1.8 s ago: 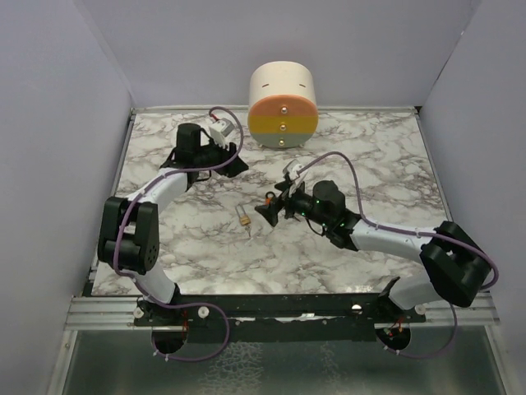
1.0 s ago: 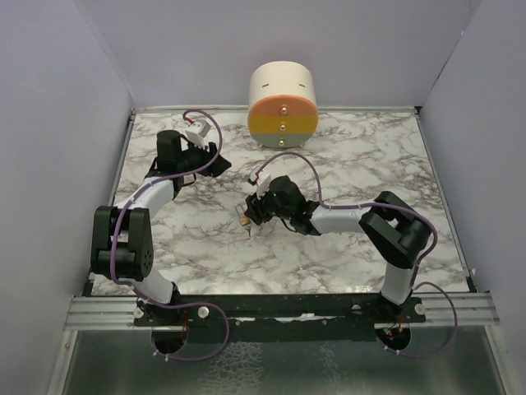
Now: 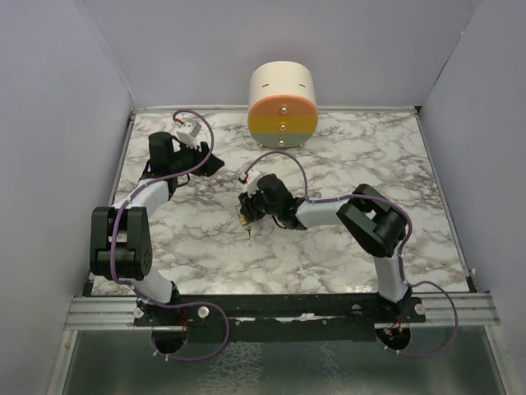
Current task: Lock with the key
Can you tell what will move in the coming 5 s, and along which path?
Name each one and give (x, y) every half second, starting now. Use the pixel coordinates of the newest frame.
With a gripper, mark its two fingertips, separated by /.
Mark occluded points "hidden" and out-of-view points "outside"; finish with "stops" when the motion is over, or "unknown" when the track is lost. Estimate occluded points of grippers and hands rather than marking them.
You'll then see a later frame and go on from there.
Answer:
brass padlock: (242, 216) (242, 216) (248, 207) (256, 189) (277, 173) (297, 168) (297, 175) (297, 176) (298, 176) (294, 169) (288, 166)
small silver key: (248, 231) (248, 231) hidden hidden hidden (300, 185) (300, 193) (300, 193) (300, 193) (292, 181) (285, 176)
robot's left gripper: (214, 159)/(223, 162) (213, 158)/(223, 161) (214, 158)/(223, 161) (219, 155)/(227, 159) (262, 152)/(266, 167) (280, 163)/(283, 182) (289, 156)/(292, 176) (294, 161)/(296, 177) (296, 169)/(297, 171) (296, 167)/(296, 168) (287, 159)/(287, 159)
robot's right gripper: (240, 212)/(247, 205) (240, 211)/(242, 209) (246, 210)/(247, 208) (251, 180)/(252, 179) (277, 172)/(279, 171) (300, 162)/(302, 161) (298, 171)/(300, 170) (299, 170)/(300, 169) (298, 170)/(300, 169) (297, 172)/(303, 168) (294, 176)/(310, 164)

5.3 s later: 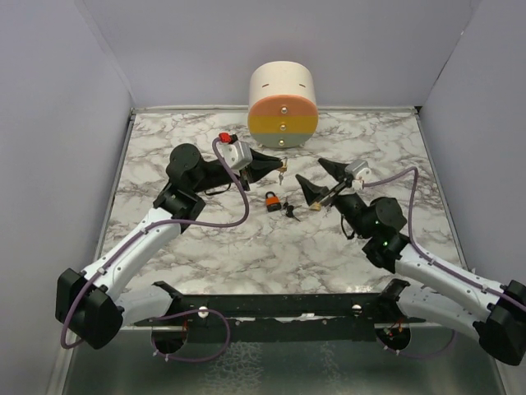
brass padlock: (284, 166) (280, 169) (287, 180) (292, 184) (293, 183) stops
small silver key: (281, 178) (278, 180) (286, 194) stops
robot's left gripper: (283, 161)/(283, 162) (278, 161)/(278, 162) (285, 173)/(285, 173) (290, 176)/(290, 177) (292, 174)/(292, 175) (293, 177)/(293, 178) (293, 177)/(293, 178) (294, 175)/(294, 176) stops
robot's right gripper: (297, 174)/(318, 159) (308, 169)/(329, 147) (301, 186)/(310, 163) (300, 187)/(304, 165) (291, 192)/(293, 171) (287, 190)/(288, 174) (286, 187)/(286, 180) (283, 191)/(284, 181) (282, 186)/(283, 183) stops

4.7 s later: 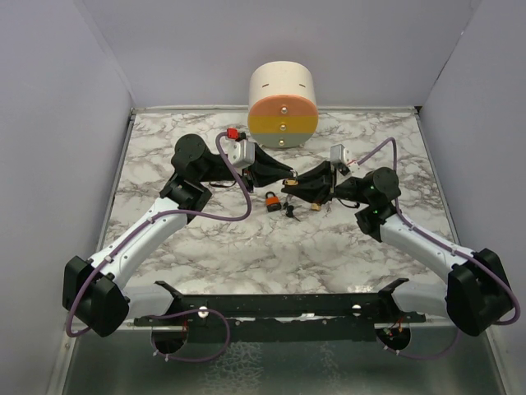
brass padlock: (292, 179) (292, 179) (294, 177) (296, 176) (299, 175) (301, 175) (302, 174) (302, 166) (302, 165) (302, 163) (297, 164)
robot's left gripper: (294, 170)/(294, 173) (294, 171)/(294, 172) (294, 169)/(294, 170) (295, 169)/(296, 170) (298, 168)/(298, 169) (299, 167)/(299, 168) (300, 166)/(300, 167) (301, 161)/(301, 162) (303, 154)/(303, 155) (301, 155)/(301, 156) (295, 156)/(296, 157)
robot's right gripper: (282, 187)/(282, 183) (283, 184)/(283, 180) (285, 181)/(285, 177) (287, 180)/(288, 176) (291, 179)/(292, 175) (292, 178)/(293, 174) (292, 177)/(294, 173) (292, 169)/(293, 165) (294, 160)/(295, 156) (293, 165)/(295, 161) (289, 176)/(303, 149)

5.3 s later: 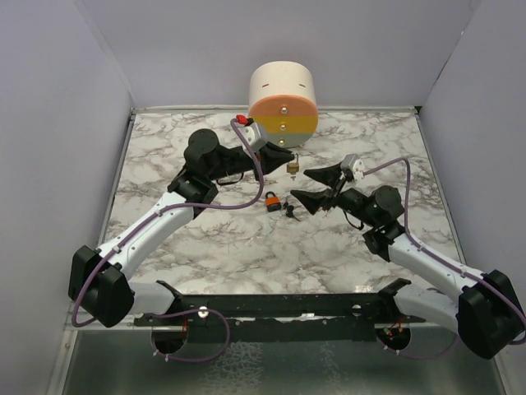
brass padlock: (293, 165) (294, 168) (295, 171) (296, 172) (295, 171) (293, 170) (290, 162) (273, 163) (248, 182) (233, 204) (233, 204)
small silver key: (293, 178) (293, 184) (293, 187) (294, 187) (294, 186) (292, 185) (288, 186) (286, 186) (289, 183) (259, 188) (249, 194)
robot's left gripper: (294, 154)/(294, 155) (295, 157)/(295, 158) (295, 161)/(296, 162) (296, 161)/(296, 162) (296, 160)/(296, 161) (295, 156)/(295, 157) (289, 149)/(290, 150) (279, 141)/(279, 142) (246, 171)/(247, 172) (230, 191)/(231, 191) (230, 191)/(231, 191)
robot's right gripper: (292, 189)/(304, 171) (296, 185)/(303, 174) (294, 183)/(300, 173) (292, 183)/(296, 176) (293, 179)/(293, 177) (292, 178)/(293, 177) (285, 183)/(286, 181) (287, 183)/(288, 181) (286, 181)/(288, 179) (258, 188)/(259, 186) (247, 195)/(248, 194)

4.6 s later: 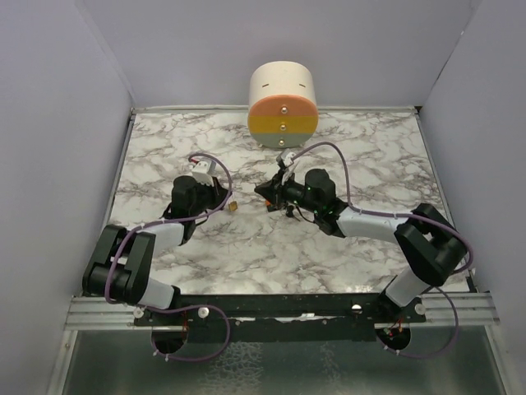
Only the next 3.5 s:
small silver key: (256, 188) (247, 195) (244, 201) (244, 208) stops
robot's left gripper: (230, 191)/(231, 191) (230, 191)/(231, 191) (230, 196)/(231, 196) (227, 196)/(232, 197) (218, 180)/(228, 182) (196, 164)/(223, 167) (151, 164)/(179, 160) (153, 166)/(181, 164)
robot's right gripper: (256, 188)/(257, 187) (246, 196)/(247, 195) (242, 200)/(243, 199) (242, 204)/(244, 203) (242, 203)/(246, 200) (277, 167)/(281, 165) (386, 149)/(409, 156) (386, 157)/(410, 165)

